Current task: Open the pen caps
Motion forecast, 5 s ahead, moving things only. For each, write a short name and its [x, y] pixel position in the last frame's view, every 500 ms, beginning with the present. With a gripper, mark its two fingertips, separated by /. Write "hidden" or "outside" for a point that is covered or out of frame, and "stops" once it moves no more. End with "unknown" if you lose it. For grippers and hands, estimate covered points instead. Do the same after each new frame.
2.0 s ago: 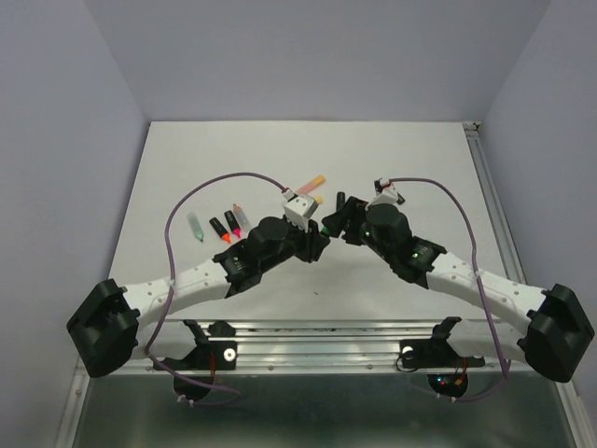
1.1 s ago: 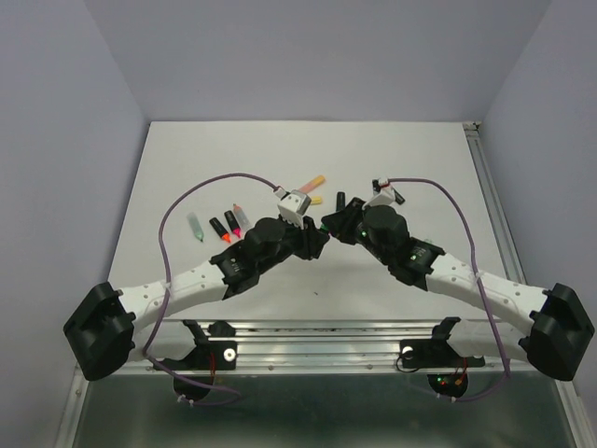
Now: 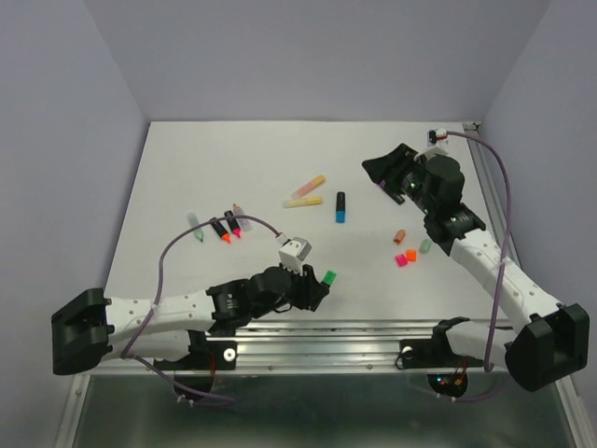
black highlighter with green tip: [321, 292] [338, 263] hidden hidden hidden hidden hidden [353, 233] [363, 213] [355, 241] [350, 252]
bright green cap: [329, 277] [345, 247] [345, 245] [345, 243] hidden hidden hidden [359, 217] [369, 197] [358, 222] [352, 233]
robot's left gripper: [320, 286]/[328, 289] [337, 256]/[346, 259] [338, 253]/[346, 256] [340, 249]/[349, 251] [334, 247]/[359, 255] [341, 252]/[357, 257] [344, 254]/[354, 258] [338, 276]/[346, 278] [332, 278]/[347, 283] [336, 251]/[355, 263] [359, 244]/[373, 255]
robot's right gripper: [363, 162]/[377, 168] [327, 223]/[344, 225] [332, 233]/[342, 236] [335, 235]/[337, 236] [338, 233]/[340, 234] [335, 235]/[337, 236] [337, 229]/[340, 231] [354, 207]/[357, 209] [361, 186]/[364, 188] [347, 213]/[348, 213] [341, 223]/[341, 223]

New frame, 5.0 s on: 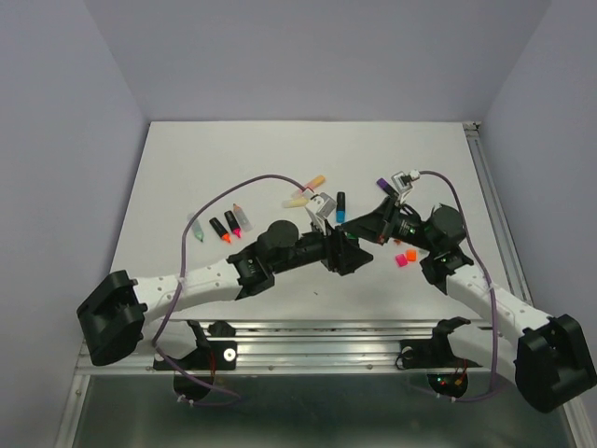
black highlighter with green tip: [350, 252] [351, 252] [341, 245] [335, 245] [343, 244] [343, 245] [344, 250] [342, 254] [338, 252] [338, 249] [342, 250]
bright green cap: [352, 233] [353, 232] [347, 229] [340, 229] [347, 226] [348, 228] [349, 231] [348, 235] [343, 234] [343, 231] hidden
robot's left gripper: [360, 244]/[373, 255] [363, 244]/[368, 247] [351, 242]/[355, 245] [345, 243]/[349, 245] [351, 245]/[359, 251] [350, 247]/[358, 252] [350, 246]/[357, 250] [349, 248]/[351, 249] [344, 247]/[346, 249] [343, 244]/[346, 246] [348, 250]/[351, 252]
robot's right gripper: [341, 223]/[341, 223] [342, 221]/[342, 220] [342, 213]/[343, 213] [332, 217]/[333, 215] [338, 213]/[338, 212] [338, 216]/[339, 215] [340, 220]/[340, 218] [339, 223]/[339, 222] [334, 225]/[332, 225] [337, 217]/[338, 216] [366, 194]/[371, 194]

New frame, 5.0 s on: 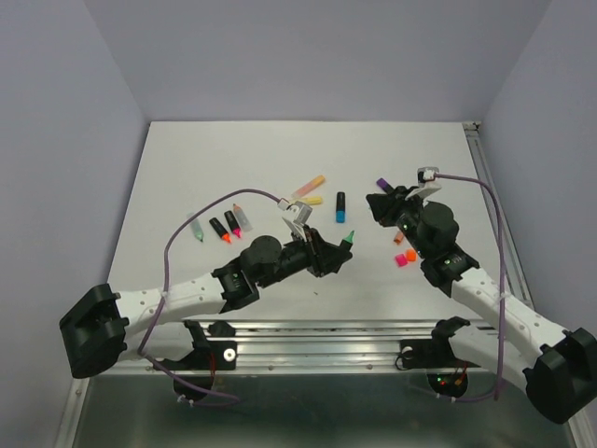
black highlighter with green tip: [342, 250] [326, 246] hidden [267, 236] [266, 242] [258, 243] stops
pastel orange highlighter: [306, 189] [306, 189] [306, 189] [306, 189] [306, 189] [306, 189] [306, 189] [306, 189] [304, 188] [300, 170] [318, 210]
pastel orange cap: [319, 180] [319, 180] [319, 180] [319, 180] [319, 180] [319, 180] [319, 180] hidden [315, 177] [309, 155] [325, 194]
robot's left gripper: [348, 250]/[351, 252] [321, 241]/[325, 241] [274, 232]/[279, 230] [267, 236]/[271, 235] [260, 238]/[276, 233] [278, 189]/[307, 190] [292, 176]/[317, 187] [295, 180]/[316, 190] [302, 186]/[308, 189] [301, 170]/[307, 172] [313, 209]/[320, 212]
robot's right gripper: [366, 194]/[371, 194] [368, 195]/[373, 196] [383, 222]/[388, 223] [386, 234]/[394, 236] [377, 222]/[400, 228] [369, 212]/[397, 218] [367, 222]/[395, 226] [365, 223]/[393, 227] [365, 224]/[393, 228] [361, 222]/[388, 224] [348, 221]/[368, 223]

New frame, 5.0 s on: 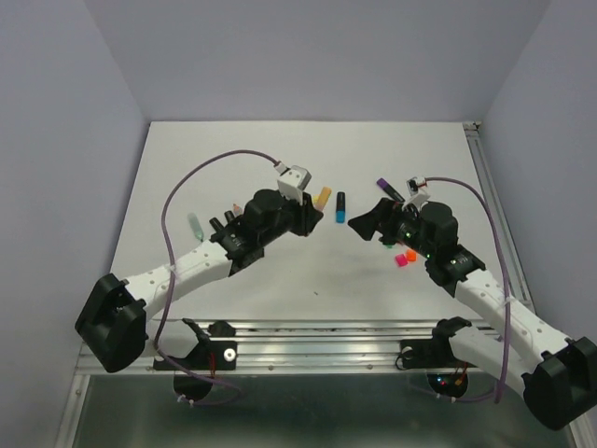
pastel orange highlighter: [318, 210] [327, 231] [329, 239] [328, 240] [327, 255] [323, 267] [309, 261] hidden hidden [285, 253] [285, 253]
pastel orange cap: [325, 194] [334, 215] [336, 223] [334, 224] [336, 222] [339, 219] hidden hidden hidden [376, 256] [376, 256]
robot's left gripper: [314, 210]/[320, 212] [325, 235]/[332, 238] [328, 238]/[335, 242] [326, 240]/[333, 243] [325, 251]/[332, 253] [322, 297]/[329, 300] [313, 275]/[320, 277] [278, 246]/[286, 245] [278, 248]/[285, 247] [271, 246]/[291, 243] [271, 228]/[301, 228]
robot's right gripper: [348, 221]/[368, 223] [336, 223]/[353, 227] [325, 226]/[334, 228] [326, 223]/[330, 224] [326, 229]/[330, 230] [352, 180]/[357, 183] [356, 191]/[361, 194] [368, 234]/[374, 237] [374, 255]/[380, 257] [373, 251]/[388, 257] [370, 244]/[397, 255]

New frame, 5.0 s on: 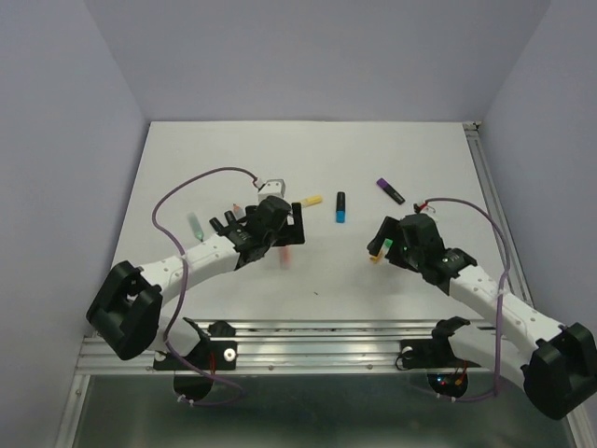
pastel yellow highlighter: [299, 204] [299, 204] [299, 204] [299, 204] [302, 204] [303, 211] [320, 228] [320, 244] hidden hidden hidden
pastel yellow cap: [316, 200] [316, 200] [316, 200] [316, 200] [317, 197] [314, 200] [326, 213] [326, 229] [334, 244] hidden hidden
robot's left gripper: [271, 231]/[301, 230] [284, 183]/[310, 189] [291, 187]/[310, 202] [294, 196]/[309, 211] [303, 202]/[308, 206] [300, 204]/[305, 208] [314, 228]/[321, 231] [316, 243]/[324, 246] [328, 250]/[335, 253] stops
robot's right gripper: [370, 245]/[397, 256] [371, 235]/[398, 244] [369, 239]/[396, 247] [370, 240]/[397, 248] [372, 239]/[399, 247] [371, 236]/[398, 243] [359, 235]/[380, 236] [340, 237]/[359, 239] [325, 239]/[344, 240] [326, 239]/[335, 239] [329, 235]/[333, 236]

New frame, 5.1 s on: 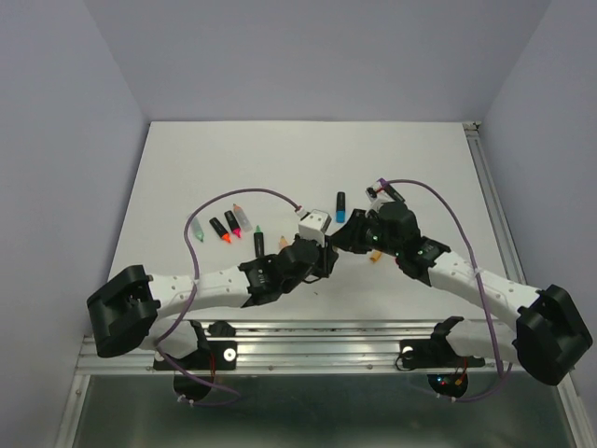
pastel yellow highlighter: hidden [326, 284] [327, 313] [327, 299] hidden hidden [239, 262] [239, 262] [239, 262] hidden hidden
pastel yellow cap: hidden [332, 246] hidden hidden hidden hidden [387, 256] stops
robot's left gripper: [330, 253]/[337, 255] [327, 271]/[335, 273] [321, 317]/[328, 320] [299, 276]/[307, 276] [249, 253]/[256, 249] [230, 256]/[236, 252] [224, 261]/[244, 251] [242, 226]/[270, 215] [305, 186]/[334, 182] [328, 196]/[355, 197] [330, 199]/[342, 200]
robot's right gripper: [329, 236]/[334, 236] [328, 229]/[334, 230] [362, 175]/[368, 178] [372, 210]/[379, 212] [385, 251]/[391, 254] [385, 255]/[395, 260] [382, 253]/[401, 261] [382, 238]/[411, 250] [390, 232]/[420, 246] stops

